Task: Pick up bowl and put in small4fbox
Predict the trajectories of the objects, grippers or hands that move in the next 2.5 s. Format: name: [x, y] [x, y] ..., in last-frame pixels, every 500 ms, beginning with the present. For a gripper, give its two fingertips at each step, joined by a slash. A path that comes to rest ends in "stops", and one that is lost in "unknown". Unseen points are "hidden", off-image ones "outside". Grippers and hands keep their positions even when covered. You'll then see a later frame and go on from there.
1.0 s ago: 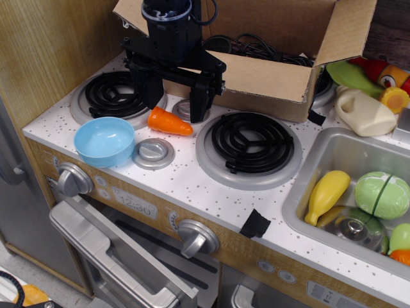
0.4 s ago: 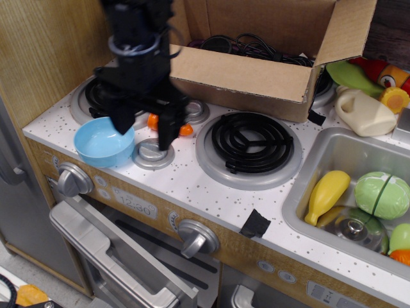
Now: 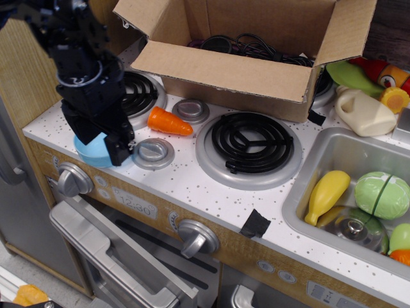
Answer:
light blue bowl: [104, 142] [103, 140] [100, 137] [104, 120] [134, 46] [172, 2]
black robot gripper: [86, 144]/[117, 165] [93, 154]/[112, 172] [107, 157]/[117, 168] [123, 135]/[130, 141] [159, 67]/[168, 71] [185, 21]/[192, 25]

